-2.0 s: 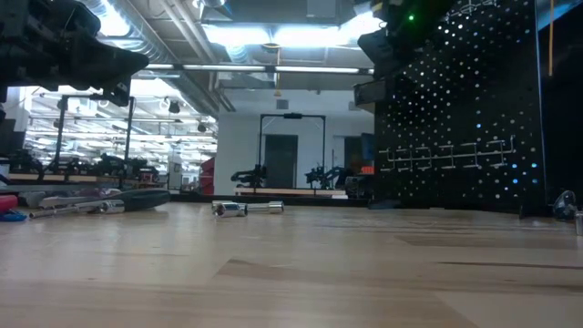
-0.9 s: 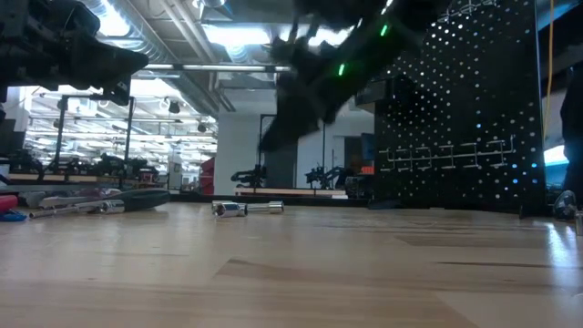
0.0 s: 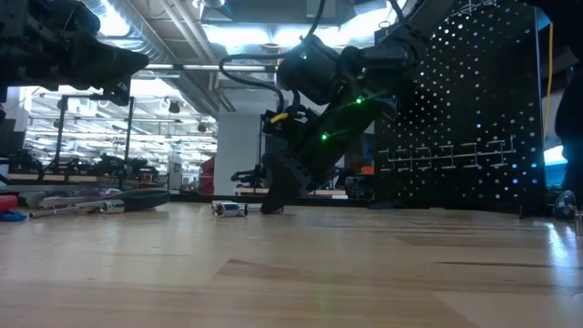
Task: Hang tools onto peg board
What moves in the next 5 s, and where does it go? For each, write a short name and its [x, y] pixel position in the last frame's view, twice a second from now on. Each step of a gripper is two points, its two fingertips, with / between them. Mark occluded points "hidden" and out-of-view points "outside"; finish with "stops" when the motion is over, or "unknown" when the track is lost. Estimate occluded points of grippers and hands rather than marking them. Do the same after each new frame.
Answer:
robot's right gripper: [266, 207]/[276, 203] [271, 208]/[275, 206] [288, 132]/[293, 131] [356, 39]/[361, 37] [376, 60]/[381, 58] [366, 57]/[377, 54] [303, 53]/[312, 59] [247, 139]/[255, 144] [240, 175]/[248, 178] [235, 181]/[244, 183] [238, 194]/[247, 194]

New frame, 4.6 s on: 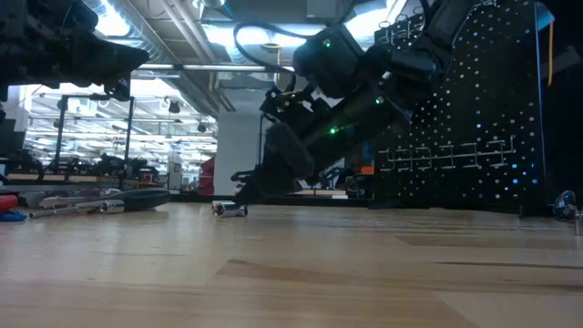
large chrome socket: [227, 210] [225, 210] [224, 210] [217, 210] [205, 210] [189, 209] [172, 208] [154, 207] [135, 206] stops
robot's right gripper: [236, 188]/[244, 189] [239, 200]/[248, 199] [236, 203]/[245, 201] [239, 203]/[242, 202] [253, 174]/[257, 172] [272, 103]/[277, 102] [333, 10]/[338, 9] [367, 42]/[372, 40] [373, 55]/[383, 51] [318, 31]/[328, 37] [262, 101]/[273, 104]

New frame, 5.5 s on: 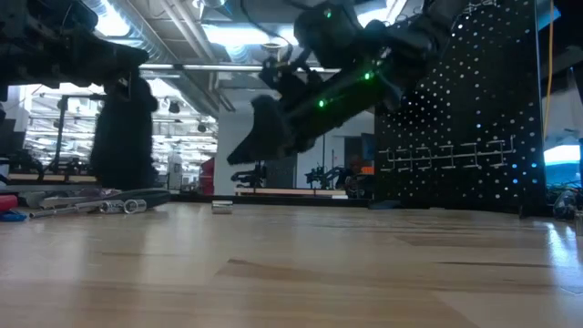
robot's right gripper: [229, 149]/[241, 150] [214, 179]/[227, 179] [218, 194]/[231, 193] [218, 200]/[227, 199] [221, 196]/[226, 196] [235, 128]/[239, 128] [306, 50]/[311, 49] [361, 13]/[366, 11] [379, 61]/[385, 59] [381, 66]/[388, 64] [362, 55]/[377, 56]

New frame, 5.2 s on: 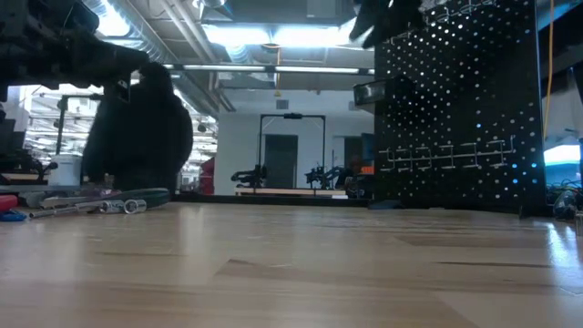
small chrome socket: [580, 223] [580, 223] [580, 223] hidden hidden hidden hidden hidden hidden hidden [379, 65]
robot's right gripper: [350, 25]/[363, 35] [417, 14]/[426, 35] [563, 128]/[578, 142] [579, 191]/outside outside outside [548, 201]/[551, 200] [465, 119]/[469, 121] [391, 57]/[397, 58] [366, 28]/[372, 27] [374, 54]/[381, 54]

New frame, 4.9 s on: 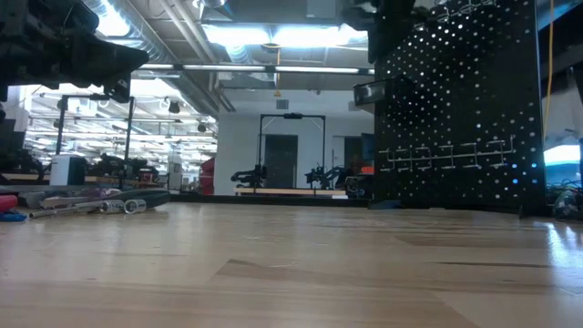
robot's left gripper: [146, 59]/[146, 59] [146, 59]/[146, 59] [146, 59]/[146, 59] [146, 59]/[146, 59] [145, 38]/[145, 38] [167, 39]/[167, 39] [171, 78]/[171, 78] [145, 158]/[145, 158] [144, 176]/[149, 173] [134, 202]/[139, 203] [138, 210]/[141, 213]
robot's right gripper: [373, 52]/[379, 51] [373, 56]/[382, 54] [353, 41]/[366, 41] [304, 17]/[316, 23] [276, 58]/[288, 58] [345, 107]/[351, 104] [357, 63]/[365, 67] [345, 28]/[355, 41] [349, 38]/[357, 52] stops

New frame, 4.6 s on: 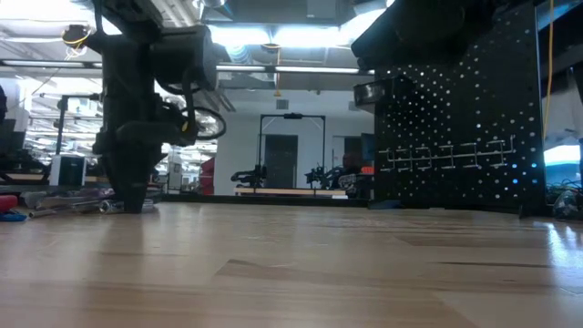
large chrome socket: [142, 206] [142, 206] [143, 207] [185, 109] [224, 41] [248, 23] [253, 23] [252, 23] [250, 22] hidden hidden
robot's left gripper: [132, 207]/[138, 209] [139, 210]/[141, 213] [141, 211]/[141, 212] [180, 120]/[179, 117] [221, 47]/[218, 39] [246, 36]/[242, 26] [256, 27]/[252, 16] [255, 31]/[250, 20] [254, 31]/[249, 20] [261, 36]/[254, 14] [228, 49]/[223, 33]
robot's right gripper: [348, 37]/[356, 51] [348, 37]/[356, 51] [349, 37]/[356, 52] [332, 37]/[337, 50] outside/[264, 6] outside outside [248, 5]/[244, 1] [246, 2]/[244, 0] [247, 7]/[245, 5] [278, 24]/[280, 20]

